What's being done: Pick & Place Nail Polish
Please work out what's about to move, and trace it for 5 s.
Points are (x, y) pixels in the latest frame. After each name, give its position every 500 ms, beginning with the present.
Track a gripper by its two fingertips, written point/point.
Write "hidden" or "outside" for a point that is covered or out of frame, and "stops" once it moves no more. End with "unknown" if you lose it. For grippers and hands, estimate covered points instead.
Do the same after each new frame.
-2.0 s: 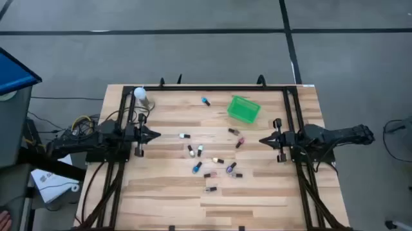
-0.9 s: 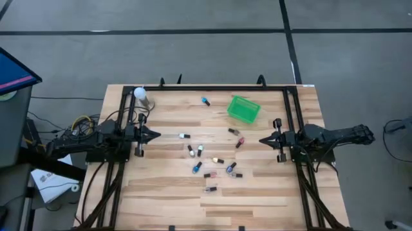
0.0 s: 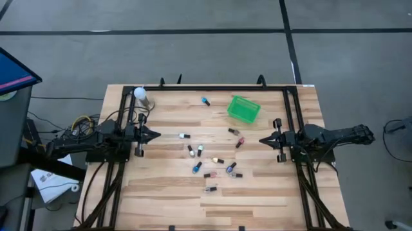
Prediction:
pale blue nail polish bottle: (185, 136) (185, 136) (185, 136) (185, 136) (185, 136) (185, 136) (185, 136) (184, 136) (190, 125) (196, 117) hidden
robot's left gripper: (160, 134)/(160, 134) (160, 134)/(160, 134) (158, 130)/(158, 130) (154, 110)/(154, 110) (186, 122)/(186, 124) (188, 129)/(189, 137) (188, 132)/(188, 138) (188, 137)/(188, 141) (189, 134)/(189, 136) (214, 108)/(215, 111) (242, 105)/(242, 107)

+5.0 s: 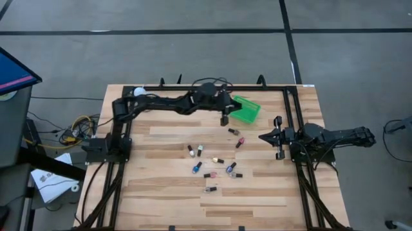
robot's left gripper: (242, 105)/(242, 107) (245, 106)/(245, 108) (243, 105)/(243, 107) (243, 104)/(244, 109) (231, 84)/(233, 91) (182, 80)/(185, 85) (192, 99)/(195, 107) (207, 99)/(208, 108) (209, 96)/(210, 104) (208, 99)/(208, 107) (204, 98)/(205, 106)
robot's right gripper: (259, 137)/(259, 137) (259, 136)/(259, 136) (259, 136)/(259, 136) (259, 136)/(259, 136) (273, 119)/(273, 119) (260, 95)/(260, 95) (245, 93)/(247, 89) (241, 106)/(245, 98) stops

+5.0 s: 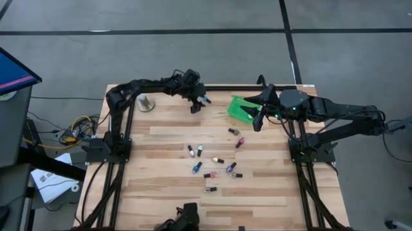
bright blue nail polish bottle: (207, 99) (207, 99) (207, 99) (206, 101) (205, 102) (203, 105) (200, 110) (199, 115) (200, 114) (202, 113) (203, 111)
robot's left gripper: (204, 98)/(205, 106) (205, 91)/(206, 98) (207, 95)/(207, 102) (208, 98)/(207, 104) (206, 103)/(206, 106) (203, 103)/(203, 106) (202, 112)/(202, 116) (199, 118)/(198, 122) (198, 118)/(198, 122) (204, 104)/(204, 105) (195, 98)/(196, 103)
robot's right gripper: (240, 107)/(243, 100) (238, 107)/(242, 101) (236, 108)/(240, 102) (235, 107)/(239, 100) (235, 106)/(238, 100) (234, 109)/(237, 102) (234, 109)/(237, 103) (234, 109)/(237, 103) (234, 110)/(237, 104) (229, 111)/(233, 105) (210, 111)/(214, 102)

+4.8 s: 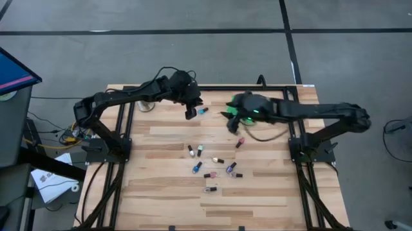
robot's left gripper: (202, 102)/(203, 104) (178, 91)/(181, 98) (160, 92)/(163, 99) (160, 92)/(163, 99) (187, 94)/(190, 100) (198, 104)/(202, 115) (200, 105)/(204, 115) (201, 108)/(204, 116) (201, 110)/(202, 113) (202, 110)/(202, 110) (199, 108)/(199, 108)
robot's right gripper: (219, 113)/(224, 105) (205, 108)/(206, 99) (204, 112)/(203, 104) (208, 105)/(208, 97) (219, 89)/(219, 81) (229, 87)/(230, 78) (228, 96)/(228, 87) (227, 102)/(227, 94) (227, 105)/(227, 97) stops

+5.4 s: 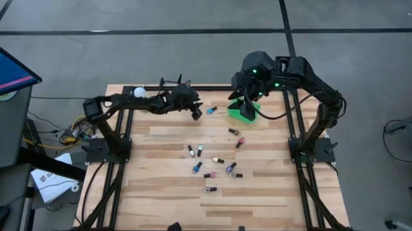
bright blue nail polish bottle: (211, 110) (211, 110) (211, 110) (211, 110) (211, 110) (211, 109) (211, 108) (209, 111) (207, 125) (203, 129) (200, 132)
robot's left gripper: (200, 99)/(203, 103) (202, 95)/(204, 98) (207, 100)/(208, 102) (204, 99)/(209, 108) (208, 108)/(212, 117) (208, 109)/(210, 115) (207, 107)/(208, 110) (204, 109)/(205, 111) (200, 127)/(201, 129) (194, 132)/(195, 135) (192, 134)/(193, 137)
robot's right gripper: (229, 108)/(229, 100) (230, 110)/(230, 101) (230, 110)/(230, 102) (230, 110)/(230, 102) (230, 110)/(230, 102) (230, 110)/(230, 102) (230, 110)/(230, 102) (230, 110)/(230, 102) (231, 111)/(231, 103) (223, 125)/(222, 116) (211, 136)/(210, 126)

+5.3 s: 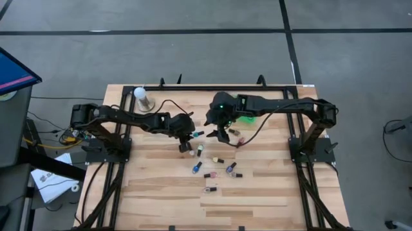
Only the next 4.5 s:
bright blue nail polish bottle: (198, 134) (200, 133) (203, 132) (205, 131) (206, 130) (206, 129) (210, 125) (220, 114) (229, 104) hidden
robot's left gripper: (193, 134)/(193, 137) (194, 134)/(195, 137) (198, 132)/(199, 135) (201, 132)/(201, 135) (201, 130)/(202, 133) (201, 130)/(202, 133) (201, 130)/(202, 133) (202, 129)/(203, 133) (198, 121)/(200, 127) (192, 115)/(193, 120)
robot's right gripper: (207, 137)/(204, 126) (205, 135)/(203, 125) (206, 133)/(204, 123) (206, 132)/(205, 122) (206, 133)/(205, 123) (206, 131)/(205, 125) (207, 130)/(206, 128) (208, 127)/(208, 125) (230, 105)/(230, 103) (240, 109)/(240, 107)

